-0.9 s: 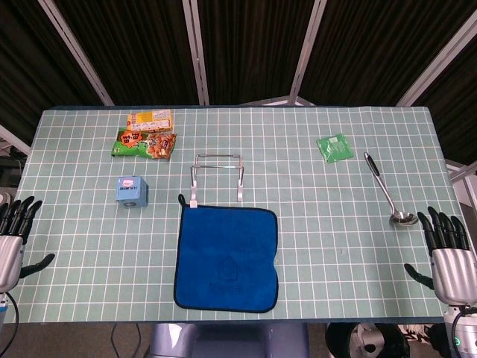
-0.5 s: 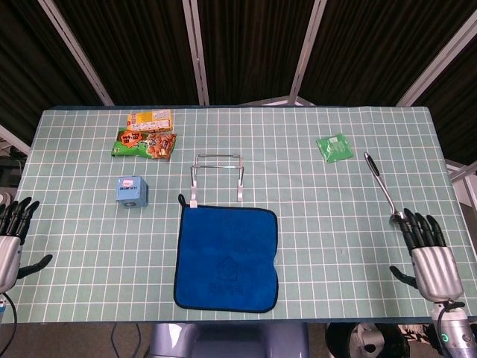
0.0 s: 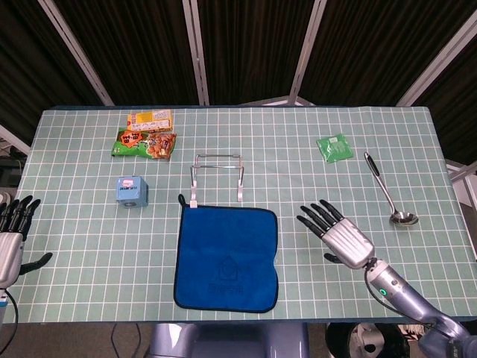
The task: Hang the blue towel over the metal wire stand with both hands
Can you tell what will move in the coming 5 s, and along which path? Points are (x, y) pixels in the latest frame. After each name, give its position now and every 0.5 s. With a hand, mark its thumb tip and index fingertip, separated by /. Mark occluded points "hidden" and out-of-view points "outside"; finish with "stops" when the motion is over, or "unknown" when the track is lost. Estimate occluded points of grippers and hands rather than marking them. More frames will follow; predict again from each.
left robot hand: (51, 254)/(39, 200) (48, 253)/(36, 199) (50, 253)/(38, 200) (49, 252)/(37, 199) (49, 252)/(37, 198) (49, 252)/(38, 199) (52, 252)/(42, 200) (97, 244)/(107, 202) (143, 246)/(160, 220) (165, 254)/(182, 233) (180, 254)/(196, 237)
right robot hand: (325, 255)/(297, 217) (295, 257)/(262, 227) (285, 259)/(252, 231) (275, 258)/(241, 232) (269, 256)/(239, 232) (262, 254)/(244, 238) (258, 252)/(247, 241) (257, 251)/(246, 240) (257, 250)/(245, 240) (259, 250)/(248, 240) (262, 249)/(253, 240)

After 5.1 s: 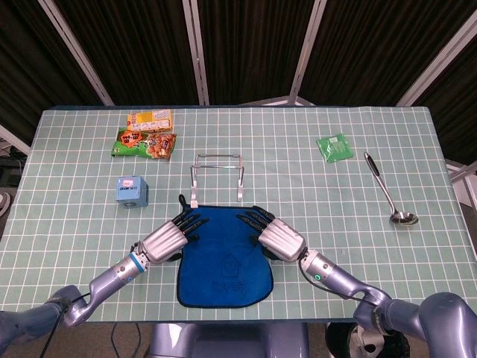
blue towel: (225, 256) (227, 255) (227, 253) (233, 226) (234, 190) (232, 170) (228, 173) (224, 175) (220, 179) (215, 183) (215, 183)
left robot hand: (183, 254)/(198, 238) (188, 250)/(197, 240) (186, 246)/(194, 239) (185, 220)/(191, 210) (180, 184)/(184, 174) (178, 159)/(181, 149) (177, 162)/(179, 152) (174, 166)/(176, 156) (170, 172)/(175, 146) (148, 177)/(154, 127) (123, 179)/(121, 127)
right robot hand: (262, 249)/(253, 240) (264, 248)/(255, 241) (265, 246)/(256, 238) (272, 214)/(263, 203) (281, 175)/(271, 162) (282, 157)/(273, 146) (276, 164)/(268, 154) (270, 166)/(262, 156) (270, 169)/(258, 145) (292, 179)/(279, 132) (323, 186)/(314, 136)

